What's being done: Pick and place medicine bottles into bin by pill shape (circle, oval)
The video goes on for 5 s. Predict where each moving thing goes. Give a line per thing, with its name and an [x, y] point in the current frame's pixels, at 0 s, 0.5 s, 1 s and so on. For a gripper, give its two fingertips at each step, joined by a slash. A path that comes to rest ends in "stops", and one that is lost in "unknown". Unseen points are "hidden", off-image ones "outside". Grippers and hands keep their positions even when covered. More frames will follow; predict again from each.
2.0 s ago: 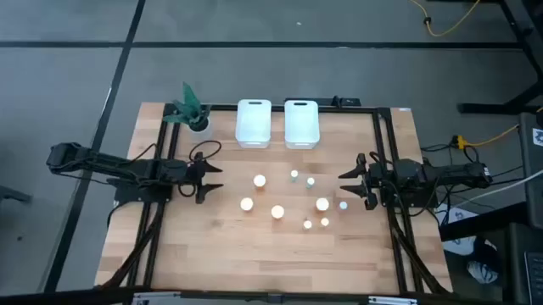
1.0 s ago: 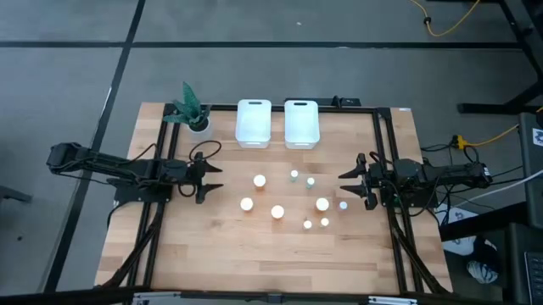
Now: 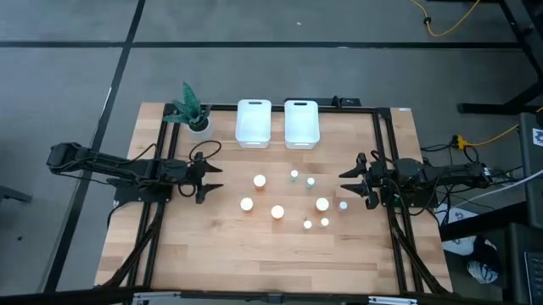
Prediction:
small pink bottle: [343, 206] [343, 206] [343, 206] [343, 206] [343, 206] [343, 206] [343, 206] [343, 206] [342, 204] [341, 203] [335, 181]
robot's right gripper: [341, 186]/[339, 177] [345, 182]/[343, 172] [345, 183]/[342, 173] [358, 177]/[355, 169] [359, 186]/[359, 177] [367, 197]/[369, 189] [358, 215]/[358, 206] [348, 212]/[349, 203] [342, 213]/[342, 204] [340, 210]/[340, 201] [337, 185]/[338, 180]

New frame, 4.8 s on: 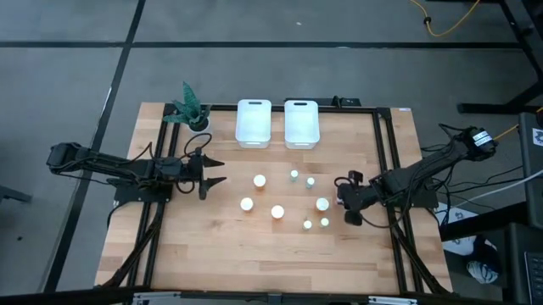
small pink bottle: [341, 202] [326, 150] [313, 125] [302, 120] [291, 114] stops
robot's right gripper: [338, 203]/[339, 197] [326, 149]/[329, 143] [307, 121]/[309, 115] [294, 116]/[297, 112] [292, 119]/[294, 115] [292, 117]/[297, 110] [306, 134]/[310, 126] [331, 165]/[335, 157] [339, 184]/[342, 175] [324, 184]/[325, 176] [312, 187]/[312, 179]

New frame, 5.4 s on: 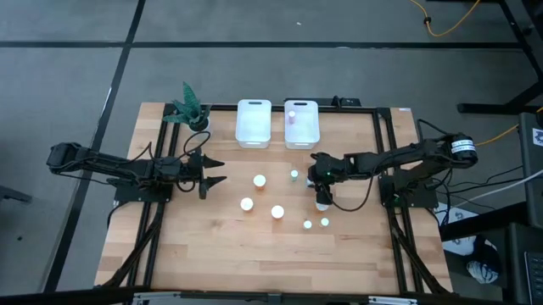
small teal bottle: [311, 182] [307, 167] [312, 122] hidden hidden hidden [304, 118] stops
robot's right gripper: [308, 187]/[308, 178] [303, 168]/[304, 162] [307, 121]/[310, 116] [302, 119]/[305, 114] [300, 120]/[302, 115] [301, 118]/[306, 111] [301, 132]/[305, 123] [307, 180]/[307, 170] [303, 183]/[302, 173] [300, 181]/[300, 171] [295, 182]/[295, 169]

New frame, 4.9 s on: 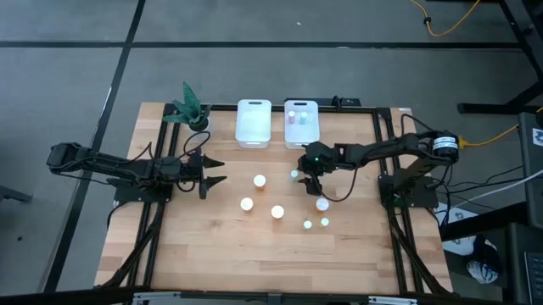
small green bottle: [294, 175] [294, 175] [291, 167] [298, 123] [299, 125] [297, 126] [296, 128] stops
robot's right gripper: [298, 182]/[298, 170] [293, 180]/[293, 169] [287, 170]/[287, 165] [294, 125]/[297, 119] [296, 127]/[299, 122] [295, 126]/[298, 122] [295, 128]/[299, 121] [294, 123]/[300, 114] [313, 164]/[315, 155] [343, 209]/[346, 200] [344, 225]/[347, 217]

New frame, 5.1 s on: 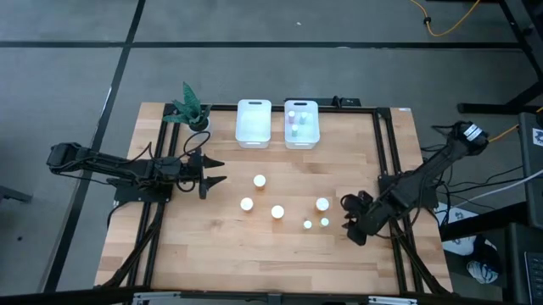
small yellow bottle: [325, 223] [325, 223] [325, 223] [324, 222] [323, 222] [321, 212] [313, 169] [305, 126] stops
robot's right gripper: [343, 226]/[345, 218] [339, 228]/[341, 215] [334, 229]/[335, 215] [322, 228]/[321, 214] [321, 227]/[321, 216] [318, 218]/[318, 211] [303, 156]/[305, 149] [302, 128]/[305, 123] stops

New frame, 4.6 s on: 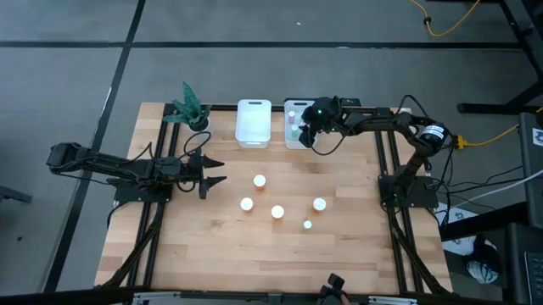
robot's right gripper: [300, 128]/[303, 122] [299, 125]/[304, 118] [307, 147]/[308, 140] [328, 211]/[327, 202] [325, 235]/[324, 225] [316, 228]/[316, 218] [312, 225]/[311, 216] [312, 225]/[311, 214] [311, 229]/[309, 212] [307, 232]/[304, 215] [306, 230]/[304, 217]

